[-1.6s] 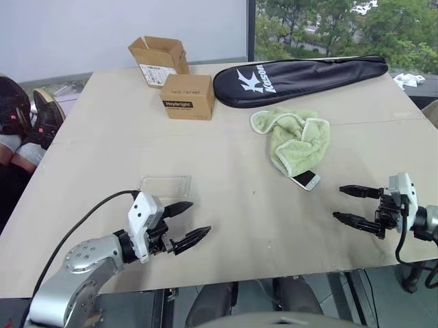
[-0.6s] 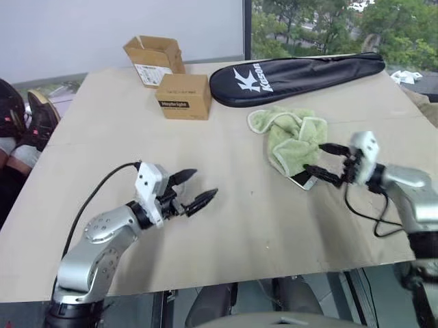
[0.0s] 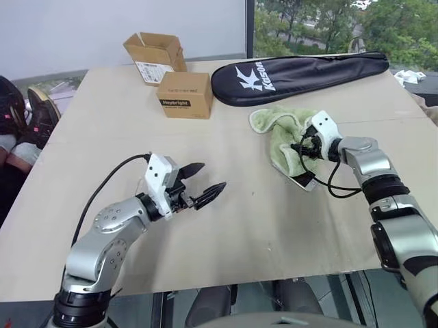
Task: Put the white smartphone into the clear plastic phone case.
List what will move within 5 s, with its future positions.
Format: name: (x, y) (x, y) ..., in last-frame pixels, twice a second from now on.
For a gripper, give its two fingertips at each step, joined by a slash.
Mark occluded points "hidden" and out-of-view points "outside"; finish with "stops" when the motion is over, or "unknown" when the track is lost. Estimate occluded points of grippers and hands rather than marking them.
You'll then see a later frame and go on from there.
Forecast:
light green towel: (293, 138) (328, 129) (363, 119) (371, 119) (374, 121) (378, 122) stops
clear plastic phone case: (161, 189) (158, 190) (155, 192) (154, 192) (155, 191) (157, 189) (157, 189) (157, 188) (177, 191) (224, 198) (240, 199)
left gripper: (205, 164)/(227, 182) (208, 163)/(230, 182) (212, 162)/(233, 182) (211, 162)/(232, 182) (196, 168)/(215, 190) (161, 185)/(170, 213) (153, 191)/(159, 213) (162, 198)/(163, 200) (181, 200)/(182, 203) (227, 209)/(228, 212) (243, 211)/(244, 214)
right gripper: (296, 140)/(290, 146) (341, 126)/(337, 131) (385, 112)/(384, 116) (395, 87)/(387, 92) (383, 77)/(361, 82) (300, 146)/(297, 173) (296, 152)/(292, 181) (296, 154)/(293, 186) (298, 156)/(295, 189) (311, 165)/(308, 197) (317, 167)/(313, 199)

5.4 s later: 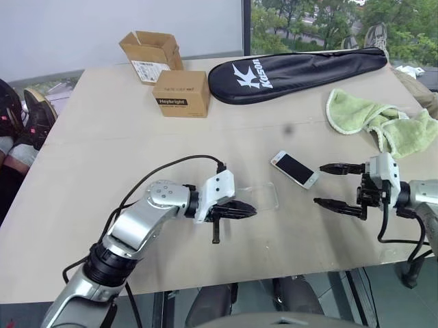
white smartphone: (295, 170) (295, 170) (295, 169) (297, 167) (298, 164) (294, 168) (289, 170) (276, 184) (267, 202) (266, 206) (264, 207)
clear plastic phone case: (253, 198) (249, 209) stops
left gripper: (255, 210)/(257, 213) (243, 192)/(249, 217) (211, 175)/(221, 206) (203, 170)/(214, 200) (195, 164)/(207, 193) (197, 161)/(209, 189) (202, 160)/(214, 189) (218, 173)/(222, 186) (229, 189)/(229, 192) (235, 205)/(236, 208) (239, 209)/(240, 212)
right gripper: (319, 168)/(313, 200) (316, 161)/(308, 190) (309, 156)/(300, 179) (308, 158)/(298, 177) (307, 161)/(297, 175) (304, 164)/(295, 180) (299, 164)/(292, 184) (285, 172)/(283, 197) (275, 187)/(277, 214) (272, 191)/(277, 218) (271, 191)/(276, 218)

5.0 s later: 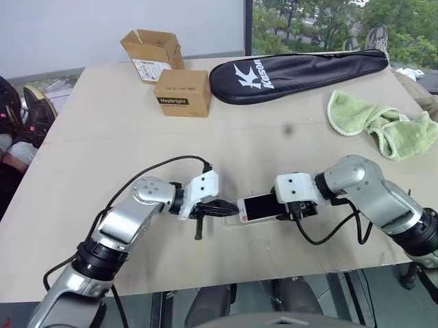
white smartphone: (264, 207) (264, 208) (262, 208) (264, 208) (265, 208) (270, 208) (280, 208) (281, 207) (282, 207) (279, 207) (273, 208)
clear plastic phone case: (249, 210) (249, 210) (249, 210) (249, 210) (249, 210) (255, 210) (265, 209) stops
left gripper: (239, 209)/(240, 212) (240, 210)/(240, 213) (235, 212)/(235, 215) (236, 211)/(236, 214) (214, 206)/(214, 209) (222, 207)/(222, 210) (237, 205)/(237, 208) stops
right gripper: (271, 191)/(276, 218) (270, 192)/(275, 219) (266, 189)/(270, 222) (268, 177)/(270, 211) (286, 182)/(286, 200) (296, 194)/(296, 197) (305, 198)/(305, 201) (307, 199)/(307, 202) (310, 200)/(310, 203) (304, 201)/(304, 204) (292, 204)/(292, 207)

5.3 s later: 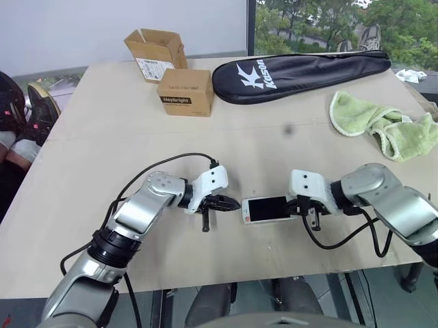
light green towel: (384, 126) (384, 126) (382, 126) (381, 126) (381, 126) (382, 127) (386, 129) (388, 131) (388, 133) (388, 136) (390, 139)
white smartphone: (269, 209) (269, 209) (268, 209) (268, 208) (268, 208) (269, 209) (272, 209) (273, 210) (274, 211) (275, 212) (277, 214)
clear plastic phone case: (268, 209) (268, 209) (268, 209) (268, 209) (268, 209) (269, 209) (271, 210) (273, 211) (274, 212) (275, 213) (277, 215)
left gripper: (240, 205)/(241, 208) (251, 197)/(251, 200) (255, 201)/(255, 204) (255, 201)/(255, 204) (255, 202)/(256, 205) (255, 201)/(255, 204) (258, 200)/(258, 202) (258, 202)/(258, 205) (257, 204)/(257, 207) (255, 206)/(255, 209) (254, 207)/(254, 210)
right gripper: (284, 206)/(284, 208) (286, 196)/(286, 199) (285, 195)/(285, 197) (289, 199)/(289, 202) (288, 201)/(289, 203) (288, 202)/(288, 204) (291, 203)/(291, 206) (292, 205)/(293, 207) (294, 207)/(294, 209) (295, 209)/(295, 211) (297, 212)/(298, 214)

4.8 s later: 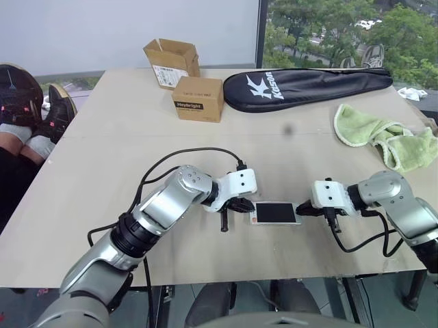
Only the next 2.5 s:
left gripper: (254, 207)/(254, 210) (255, 207)/(255, 210) (259, 206)/(259, 209) (263, 206)/(263, 209) stops
right gripper: (296, 210)/(296, 213) (299, 215)/(300, 217) (294, 220)/(295, 223) (290, 225)/(291, 229) (289, 219)/(289, 223) (288, 217)/(289, 220)

